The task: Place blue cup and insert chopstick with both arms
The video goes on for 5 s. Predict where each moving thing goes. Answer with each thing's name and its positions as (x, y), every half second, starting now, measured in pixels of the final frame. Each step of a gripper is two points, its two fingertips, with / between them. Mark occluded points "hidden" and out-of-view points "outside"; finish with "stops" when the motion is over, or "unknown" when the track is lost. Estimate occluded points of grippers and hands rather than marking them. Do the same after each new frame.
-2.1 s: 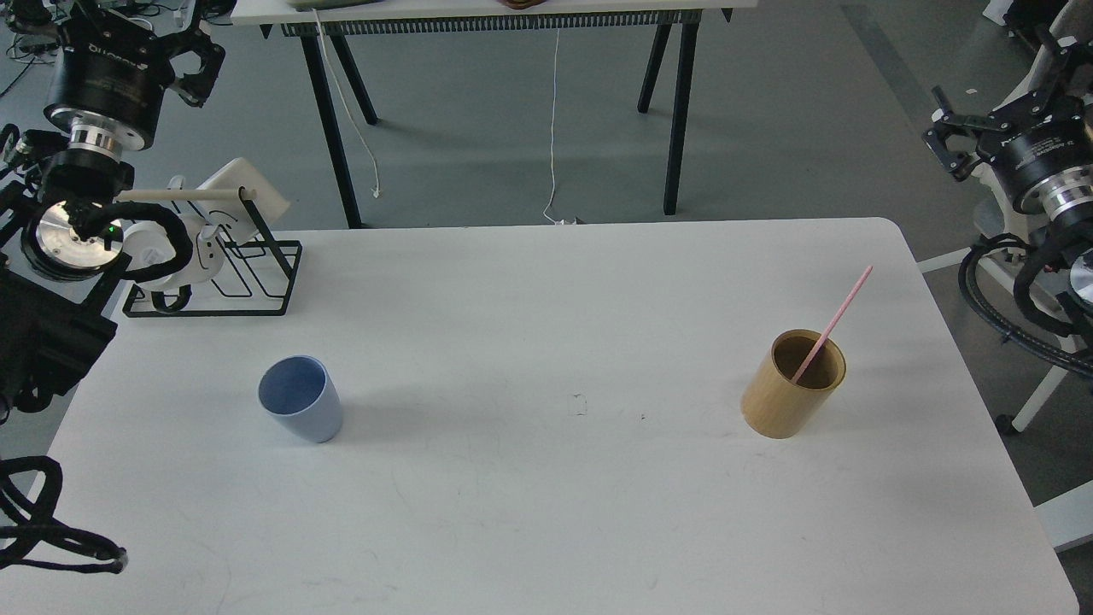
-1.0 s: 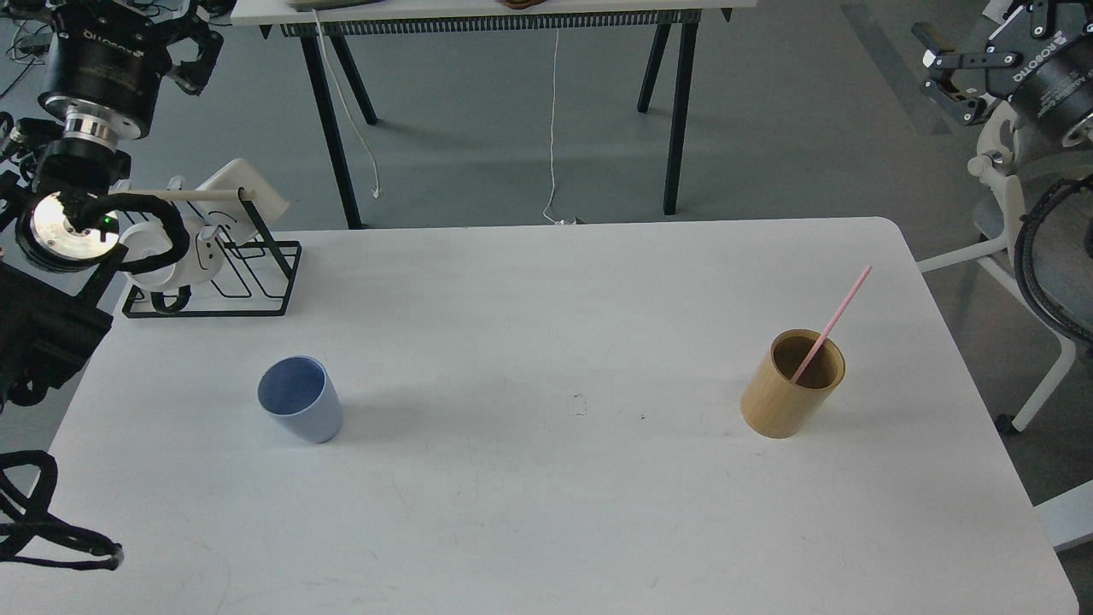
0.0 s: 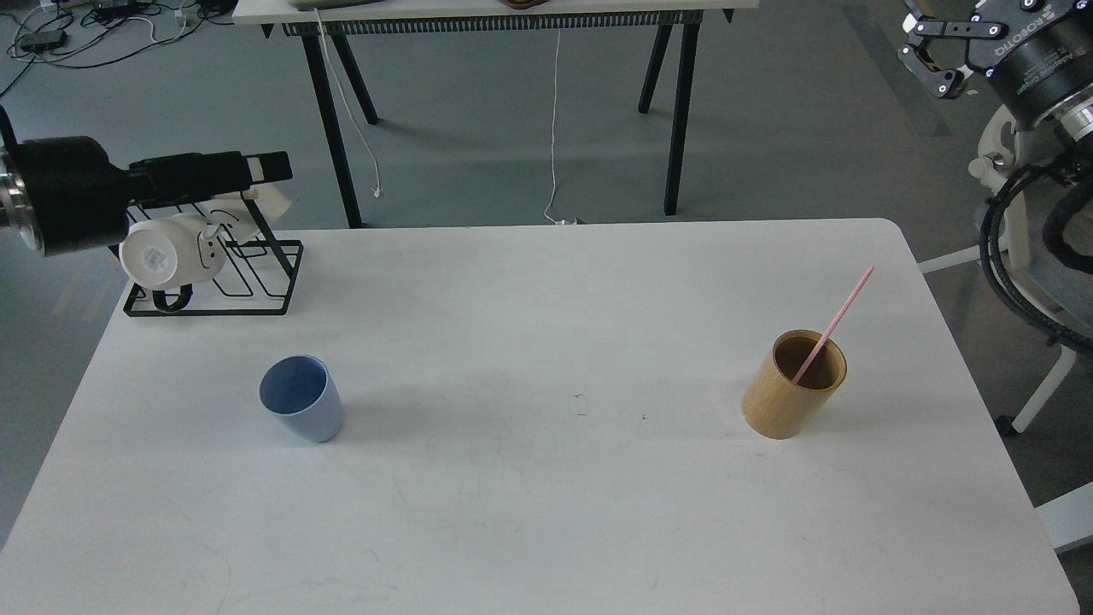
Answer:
blue cup: (301, 398) (301, 398) (301, 398) (303, 395) (318, 378) (450, 365) (554, 395) (587, 417) stops
robot's left gripper: (283, 173)/(237, 177) (280, 319)/(233, 285) (288, 350)/(258, 326) (282, 368)/(274, 361) (286, 352)/(285, 350) (423, 309)/(422, 307) (556, 361)/(554, 357) (580, 380)/(574, 365) (579, 320)/(553, 281) (550, 63)/(516, 86) outside
robot's right gripper: outside outside/(930, 1) outside/(933, 12) outside/(934, 17) outside/(939, 15) outside/(955, 2) outside outside outside (1062, 14)/(999, 104) (1023, 79)/(1016, 152)

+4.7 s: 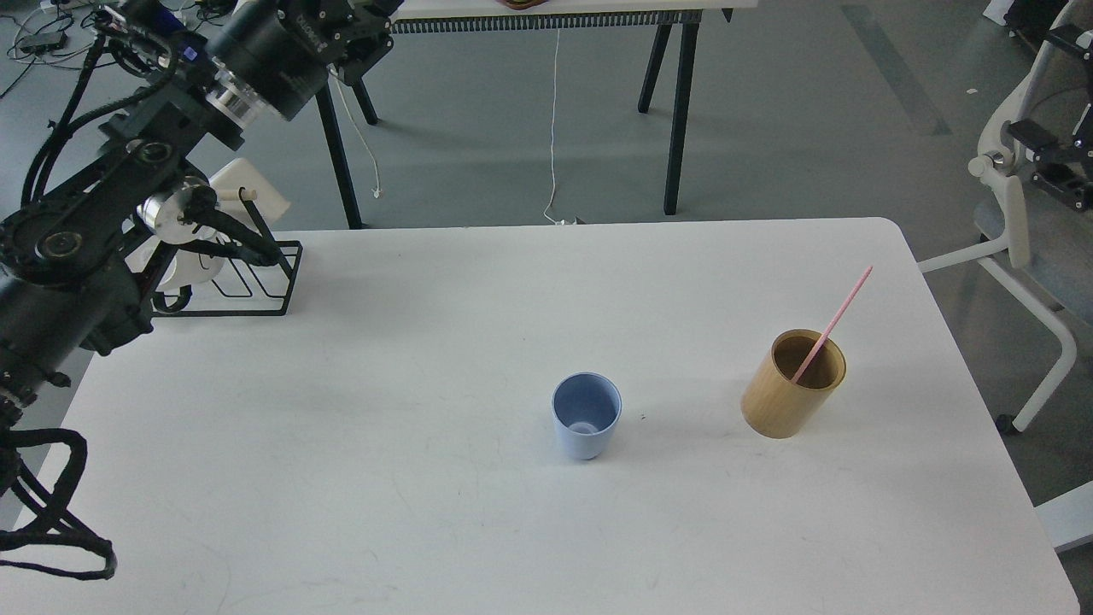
pink chopstick: (820, 342) (820, 342) (820, 342) (820, 342) (820, 341) (827, 330) (835, 273) (763, 197) (658, 254) (605, 318) (588, 355)
robot's left gripper: outside outside outside/(274, 23) outside/(268, 17) outside/(263, 14) outside/(252, 9) outside/(240, 7) outside/(221, 2) stops
robot's right gripper: (1057, 35)/(1018, 121) (948, 152)/(981, 193) (882, 291)/(936, 297) (825, 307)/(858, 307) (814, 312)/(826, 311) (824, 309)/(824, 309) (838, 246)/(840, 246) (792, 110)/(792, 110) (632, 227)/(633, 227) (593, 289)/(595, 288) (583, 313)/(589, 311)

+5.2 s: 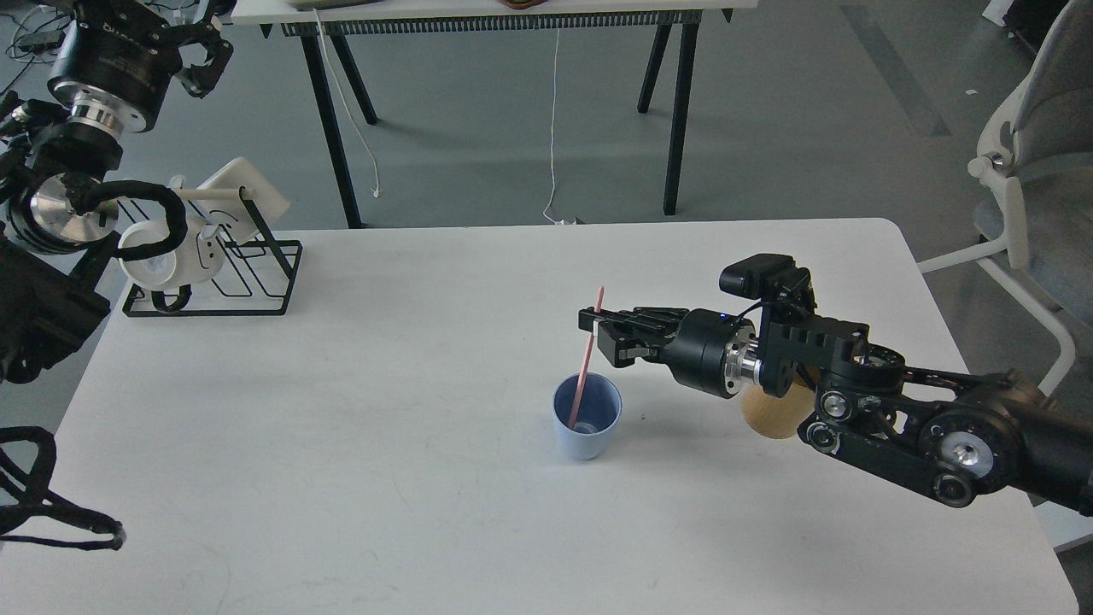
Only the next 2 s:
pink chopstick: (584, 367) (598, 371) (609, 377) stops
robot's left gripper: outside/(222, 1) outside/(218, 1) outside/(223, 5) outside/(240, 8) outside/(262, 41)
robot's right gripper: (582, 320)/(589, 317) (584, 250)/(633, 238) outside/(762, 2) outside outside/(861, 44)

